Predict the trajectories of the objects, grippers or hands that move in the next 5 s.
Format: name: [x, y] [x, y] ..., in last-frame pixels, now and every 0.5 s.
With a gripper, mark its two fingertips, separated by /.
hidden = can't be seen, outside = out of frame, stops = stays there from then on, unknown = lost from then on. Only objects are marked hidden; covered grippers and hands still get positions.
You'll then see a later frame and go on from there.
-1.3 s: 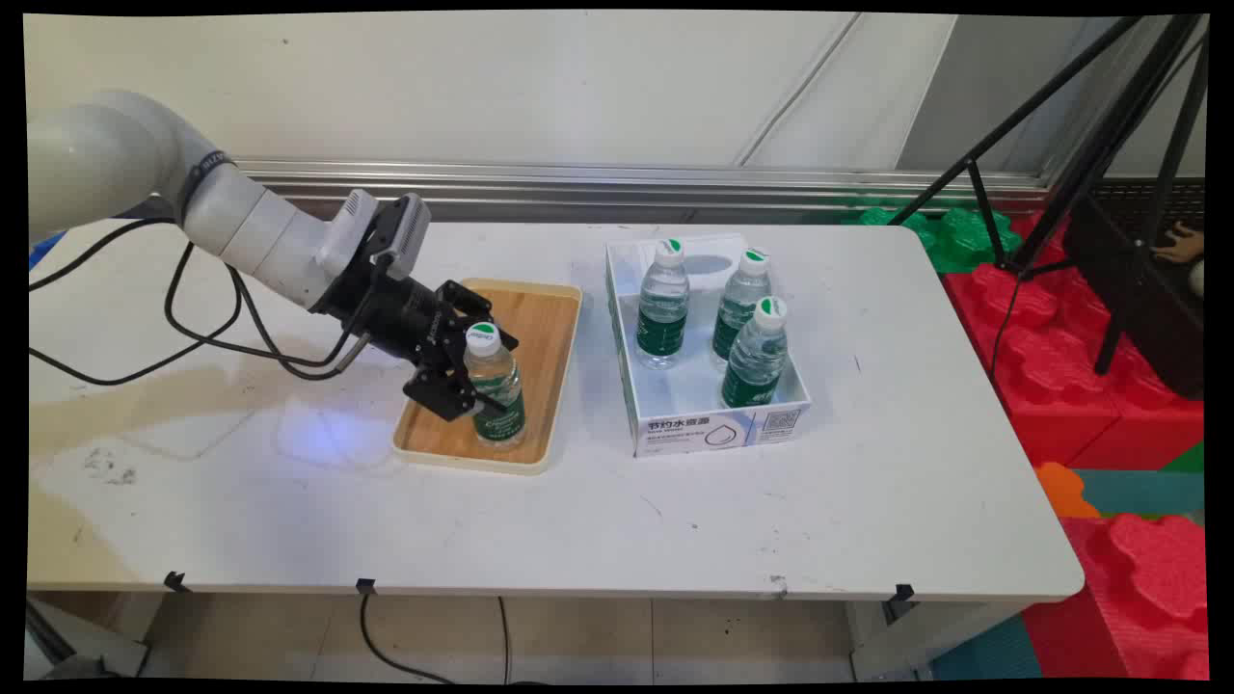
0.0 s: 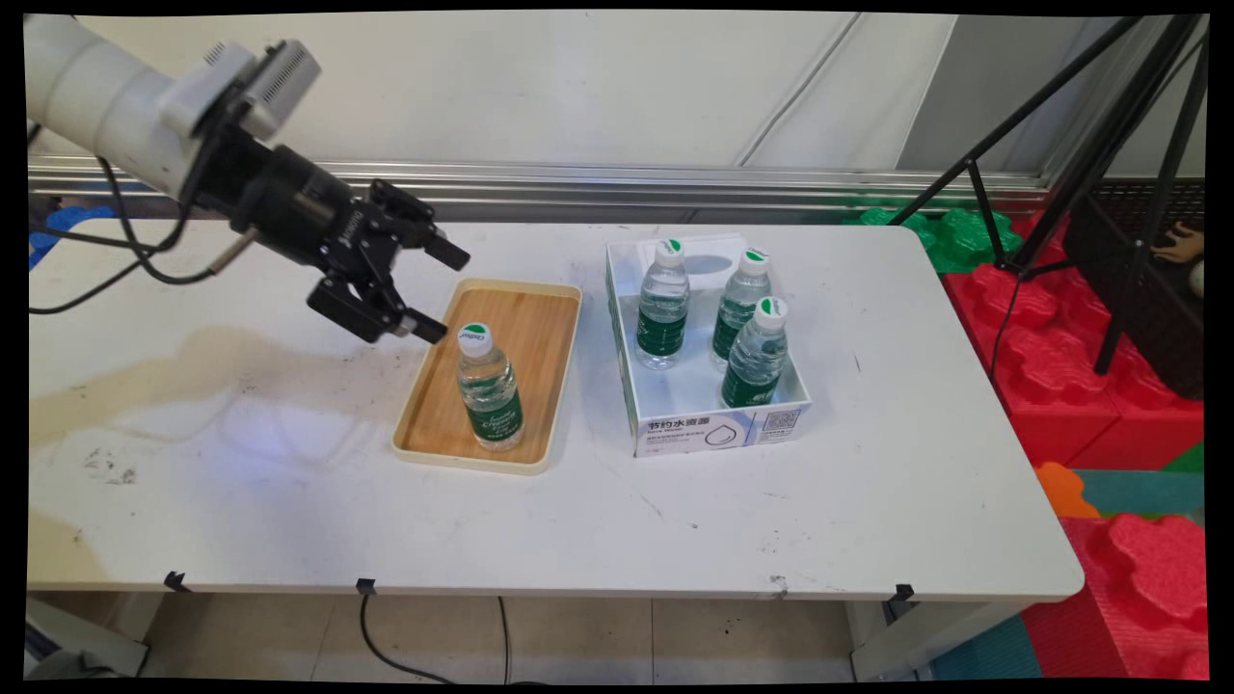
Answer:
green-labeled water bottle: [663, 305] [663, 305] [663, 305] [663, 305] [663, 305] [663, 305] [663, 305] [667, 302] [672, 298] [671, 285] [657, 253]
black robot gripper: [442, 334]/[465, 262] [430, 301]/[455, 228] [471, 267]/[484, 197] [533, 252]/[535, 188] [597, 267]/[591, 208] [640, 293]/[631, 236] [666, 312]/[655, 257] [683, 318]/[675, 269] [695, 314]/[687, 275] [695, 300]/[687, 262] [680, 269]/[672, 228]

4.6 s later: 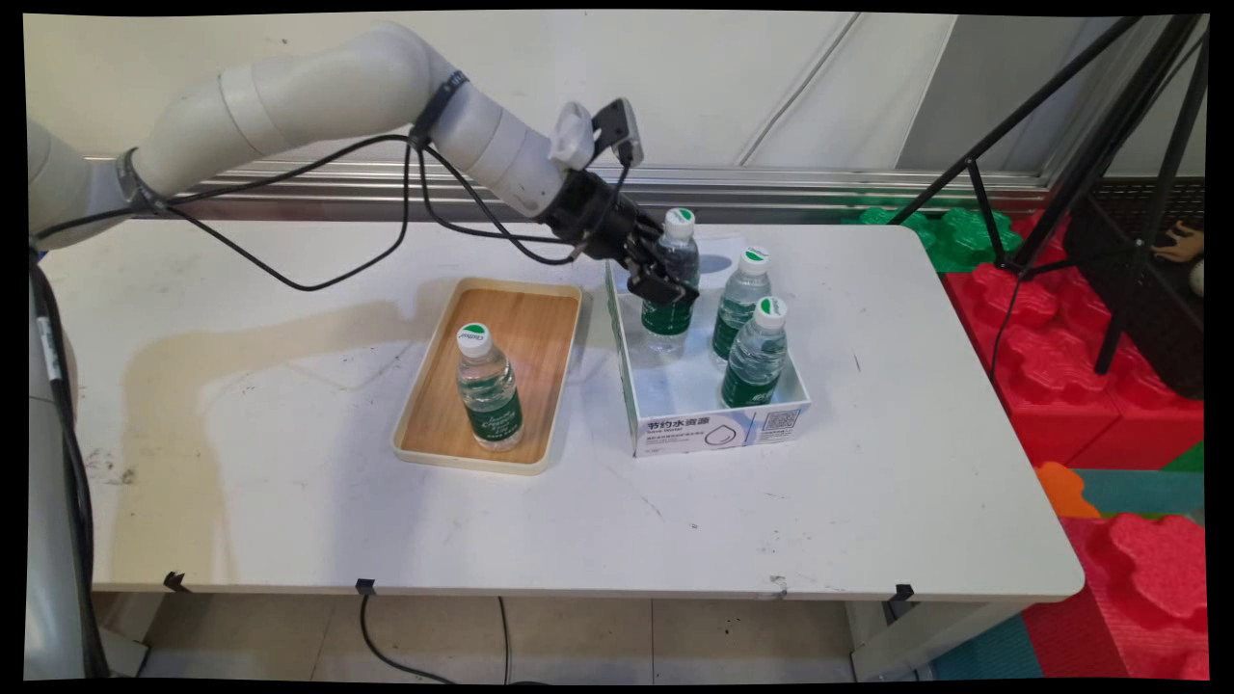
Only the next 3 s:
green-labeled water bottle: [671, 281] [653, 245] [617, 215] [560, 211] [520, 253] [511, 294] [521, 324]
black robot gripper: [694, 297]/[686, 258] [676, 263]/[668, 220] [638, 232]/[631, 189] [581, 228]/[578, 182] [538, 272]/[538, 225] [525, 312]/[527, 267] [536, 341]/[536, 297]

